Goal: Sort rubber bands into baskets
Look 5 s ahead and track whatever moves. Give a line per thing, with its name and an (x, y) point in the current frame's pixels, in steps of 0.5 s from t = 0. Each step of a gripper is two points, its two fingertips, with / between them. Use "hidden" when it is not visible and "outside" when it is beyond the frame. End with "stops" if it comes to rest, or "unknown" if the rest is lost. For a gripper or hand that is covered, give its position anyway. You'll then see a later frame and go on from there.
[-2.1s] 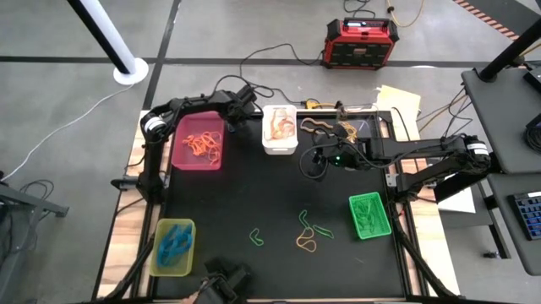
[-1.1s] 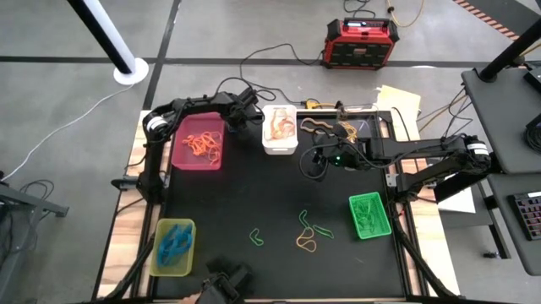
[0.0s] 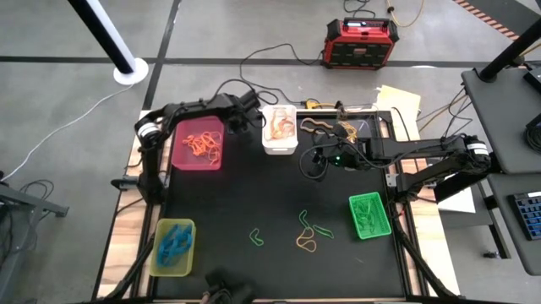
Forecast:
blue rubber band: hidden hidden hidden hidden hidden hidden (238, 177) (241, 203) hidden hidden hidden
left gripper: (239, 127)/(232, 122) (239, 127)/(233, 123) (237, 127)/(234, 124) (237, 128)/(235, 126) (238, 129)/(236, 127) (238, 138)/(236, 136) (233, 166)/(233, 164) (223, 200)/(225, 195) (227, 212)/(231, 205) (240, 214)/(245, 203) (243, 211)/(245, 205)

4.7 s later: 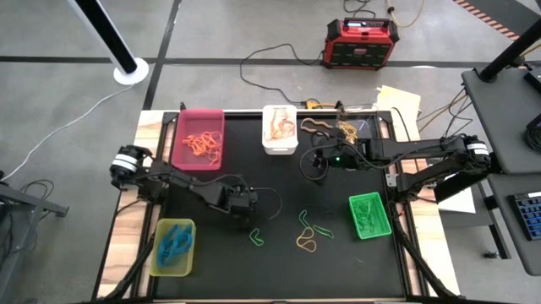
blue rubber band: hidden hidden (248, 208) (248, 208) (248, 208) (248, 208) (248, 208) (249, 209) hidden hidden (172, 247)
left gripper: (242, 213)/(246, 203) (243, 210)/(245, 207) (238, 211)/(239, 208) (219, 213)/(224, 205) (227, 213)/(231, 206) (234, 213)/(238, 207) (240, 212)/(241, 210) (227, 215)/(228, 214) (192, 235)/(194, 233) (174, 244)/(180, 240) (189, 238)/(198, 229)

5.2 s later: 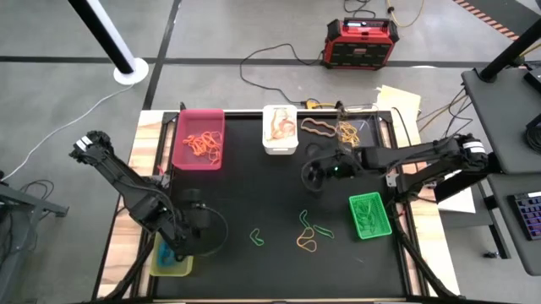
green rubber band: (256, 237) (256, 237) hidden hidden hidden hidden hidden hidden hidden (365, 215) (365, 215)
left gripper: (197, 235)/(205, 225) (214, 212)/(220, 200) (216, 205)/(220, 194) (218, 198)/(220, 188) (220, 193)/(220, 185) stops
right gripper: (310, 175)/(309, 165) (293, 216)/(289, 205) (280, 224)/(276, 215) (267, 231)/(264, 225) (260, 234)/(258, 230) (280, 225)/(279, 223) (330, 210)/(329, 209) (346, 214)/(343, 209) (362, 217)/(358, 209) (330, 212)/(325, 203) (324, 214)/(320, 204)

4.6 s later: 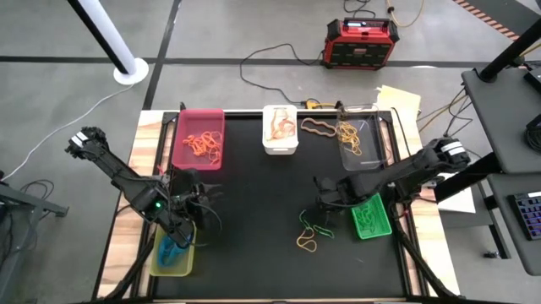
green rubber band: (324, 231) (324, 231) (324, 231) hidden hidden hidden hidden hidden hidden hidden (370, 218)
right gripper: (326, 211)/(322, 202) (324, 214)/(319, 205) (318, 219)/(313, 209) (319, 228)/(313, 219) (322, 234)/(316, 228) (320, 231)/(319, 230) (324, 229)/(322, 227) (345, 221)/(343, 219) (367, 217)/(364, 214) (366, 217)/(360, 209) (353, 202)/(348, 192)

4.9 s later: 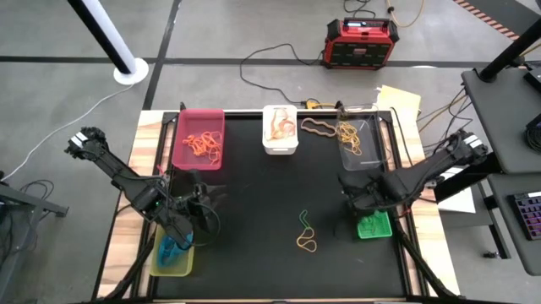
peach rubber band: (319, 127) (319, 127) (319, 127) (319, 127) (319, 127) (319, 127) (319, 126) (308, 123) (289, 120) (281, 127) (278, 132)
right gripper: (356, 208)/(351, 198) (339, 177)/(338, 168) (323, 147)/(325, 138) (315, 133)/(319, 124) (314, 130)/(318, 124) (315, 128)/(316, 125) (316, 125)/(317, 123) (306, 122)/(307, 120) (288, 119)/(289, 117) (280, 126)/(283, 122) (282, 137)/(286, 129)

